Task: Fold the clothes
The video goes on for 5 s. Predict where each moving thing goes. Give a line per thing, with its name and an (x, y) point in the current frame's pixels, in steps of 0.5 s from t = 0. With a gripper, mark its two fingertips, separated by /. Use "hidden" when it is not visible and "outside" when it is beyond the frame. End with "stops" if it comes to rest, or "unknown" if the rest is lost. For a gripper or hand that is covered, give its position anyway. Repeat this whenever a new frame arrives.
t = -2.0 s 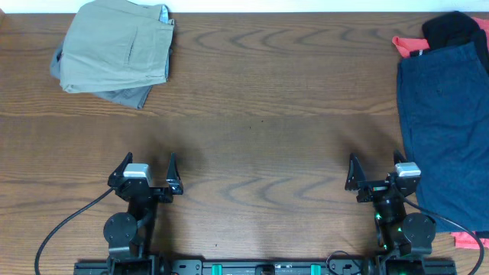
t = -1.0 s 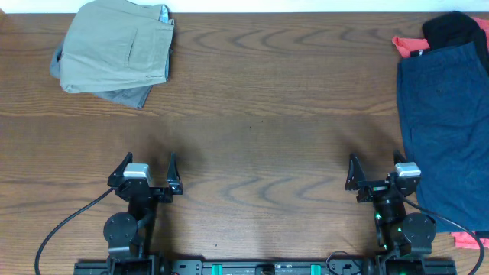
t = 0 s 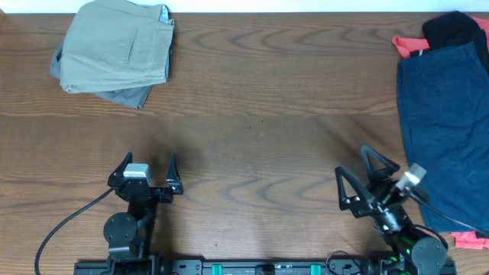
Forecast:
navy blue shorts: (450, 138) (450, 138) (450, 138) (450, 138) (450, 138) (450, 138) (450, 138) (452, 138) (443, 137) (386, 137) (329, 137)
right gripper: (338, 168)/(364, 147) (357, 99)/(392, 85) (371, 56)/(409, 50) (381, 62)/(412, 63) (389, 74)/(415, 74) (387, 81)/(410, 81) (396, 84)/(403, 84) (403, 78)/(409, 79) (394, 73)/(400, 75) (326, 98)/(332, 100) (258, 123)/(263, 126)

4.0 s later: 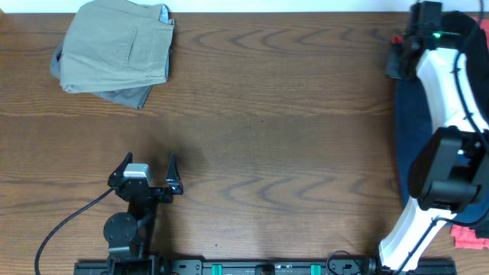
navy blue shorts: (443, 137) (386, 137) (329, 137) (292, 141) (288, 150) stops
left gripper: (130, 153)/(173, 153) (130, 153)/(173, 153) (130, 153)/(173, 153) (130, 153)/(173, 153) (130, 153)/(173, 153) (130, 153)/(173, 153) (130, 153)/(173, 153) (130, 153)/(173, 153) (154, 157)/(187, 158) (167, 161)/(195, 159) (166, 140)/(185, 146)
right gripper: (394, 73)/(400, 75) (326, 98)/(332, 100) (258, 123)/(263, 126) (229, 135)/(237, 137) (258, 128)/(274, 125) (344, 112)/(367, 115) (400, 106)/(427, 116) (410, 108)/(439, 119) stops

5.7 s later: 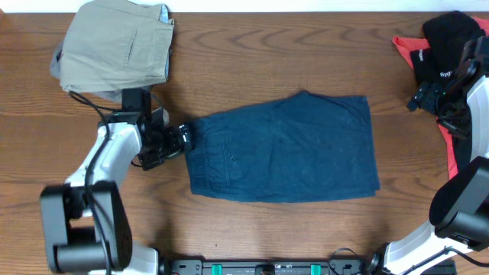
navy blue shorts: (287, 151) (287, 151) (283, 153) (275, 155) (267, 158) (246, 158) (238, 156) (252, 156) (258, 157) (261, 159) (262, 160)
left gripper: (186, 128)/(193, 141) (197, 128)/(205, 143) (196, 132)/(202, 146) (186, 137)/(191, 150) (176, 142)/(179, 154) (178, 135)/(180, 141) (200, 127)/(203, 132) (239, 137)/(244, 140) (274, 150)/(279, 152) (283, 156)/(289, 159) (284, 160)/(293, 163)

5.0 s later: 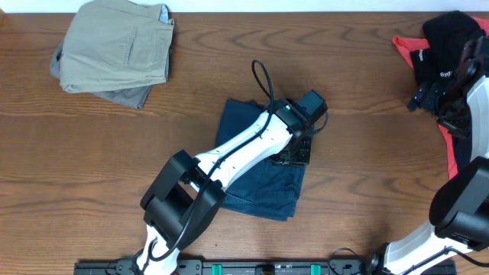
navy blue shorts: (262, 160) (264, 161) (266, 164) (266, 164) (266, 164) (266, 164) (268, 166) (253, 134) (203, 87) (166, 59) (156, 49)
left gripper: (284, 160)/(293, 163) (283, 167)/(294, 171) (280, 177)/(295, 182) (269, 169)/(282, 178) (255, 155)/(264, 168) (241, 141)/(246, 158) (233, 151)/(235, 161) (221, 121)/(222, 128) (181, 79)/(182, 87) (150, 55)/(150, 63) (140, 44)/(140, 51)

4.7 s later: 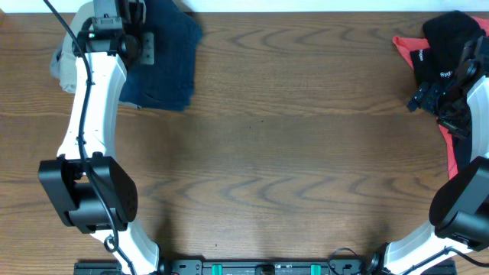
navy blue shorts: (159, 53) (153, 44) (174, 37) (162, 34) (151, 32) (139, 32) (127, 37) (126, 36) (124, 36) (117, 38) (117, 38)
left gripper: (142, 50)/(142, 57) (139, 38)/(139, 46) (159, 32)/(159, 40) (147, 29)/(147, 37) (136, 26)/(136, 34) (122, 27)/(122, 35) (100, 38)/(101, 46) (103, 40)/(105, 48) (102, 45)/(104, 54) (85, 60)/(88, 70) (98, 28)/(106, 39)

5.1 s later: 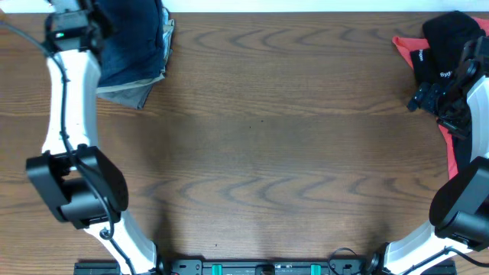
left gripper: (102, 19)/(112, 31) (145, 49)/(154, 61) (141, 52)/(150, 64) (141, 95)/(153, 101) (141, 138)/(156, 137) (141, 180)/(159, 173) (149, 179)/(164, 172) (126, 158)/(176, 156) (128, 155)/(174, 154) stops

